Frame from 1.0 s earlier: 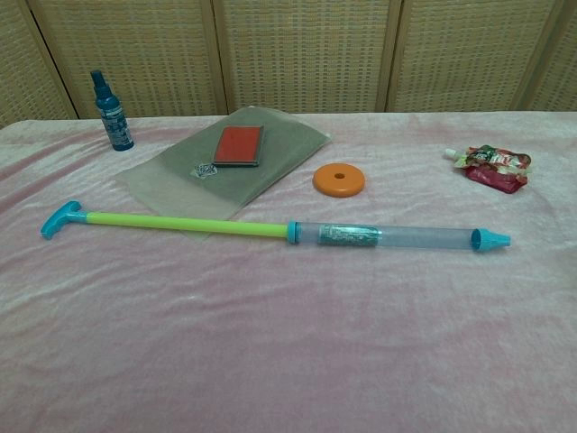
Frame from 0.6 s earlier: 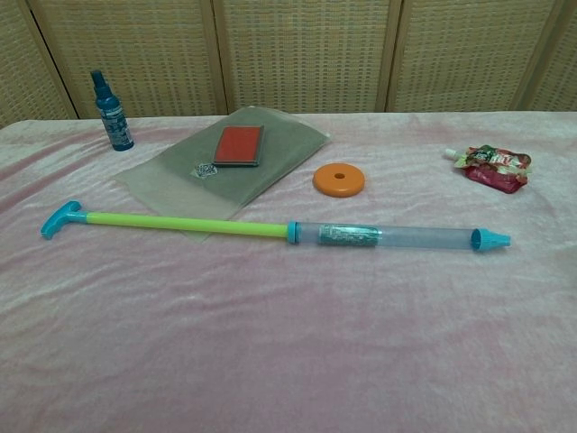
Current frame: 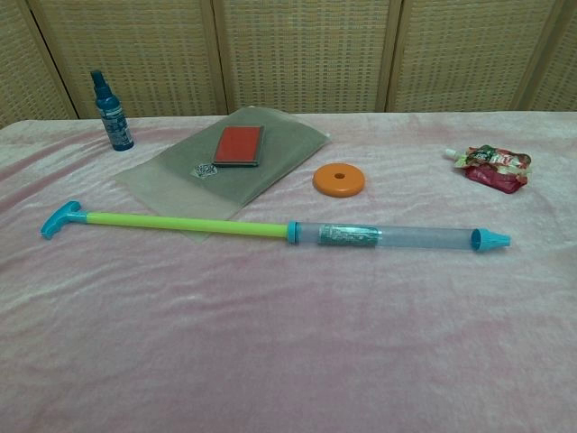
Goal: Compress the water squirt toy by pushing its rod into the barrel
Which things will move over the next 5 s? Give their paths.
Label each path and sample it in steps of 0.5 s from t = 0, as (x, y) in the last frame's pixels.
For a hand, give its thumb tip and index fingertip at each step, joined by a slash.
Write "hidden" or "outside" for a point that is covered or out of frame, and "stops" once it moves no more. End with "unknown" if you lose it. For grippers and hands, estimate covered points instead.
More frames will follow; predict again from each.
green and blue water squirt toy: (279, 230) (279, 230) (279, 230) (279, 230) (279, 230) (276, 234) (285, 233) (286, 218) (300, 184) (303, 162) (308, 157)
left robot hand: outside (53, 189)/(70, 172) (75, 201)/(91, 184) (94, 215)/(106, 198) (113, 227)/(121, 211) (116, 234)/(119, 221) (114, 216)/(117, 202) (104, 186)/(107, 171) (105, 149)/(107, 133) (102, 134)/(104, 116) (104, 130)/(106, 111)

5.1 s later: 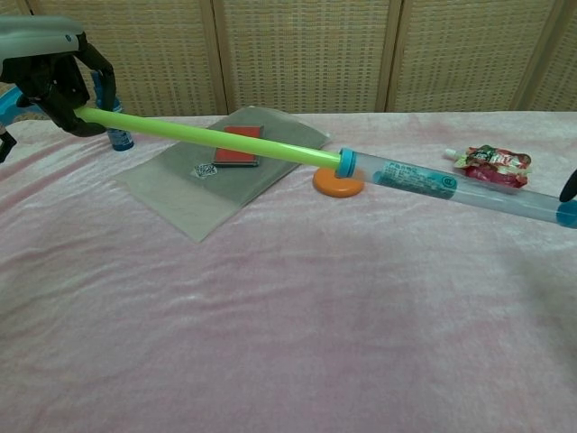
green and blue water squirt toy: (309, 157) (309, 157) (315, 153) (311, 155) (306, 161) (304, 169) (302, 180) (299, 191) (288, 207) (271, 233) (268, 242)
left robot hand: (105, 129)/(106, 111) (103, 132)/(105, 113) (105, 129)/(108, 111) (106, 133)/(109, 115) (123, 149)/(127, 130) (162, 173)/(167, 153) (184, 189)/(189, 169) (195, 198)/(200, 178) (186, 204)/(198, 182) (152, 218)/(183, 169) (79, 232)/(126, 130)
right robot hand: (575, 248)/(563, 199) (572, 242)/(556, 180) (572, 239)/(566, 194) (567, 223)/(569, 190) (541, 209)/(543, 178) (503, 199)/(503, 167) (475, 202)/(475, 170) (454, 214)/(455, 181) (459, 234)/(448, 186) (499, 261)/(468, 178) (532, 270)/(498, 170)

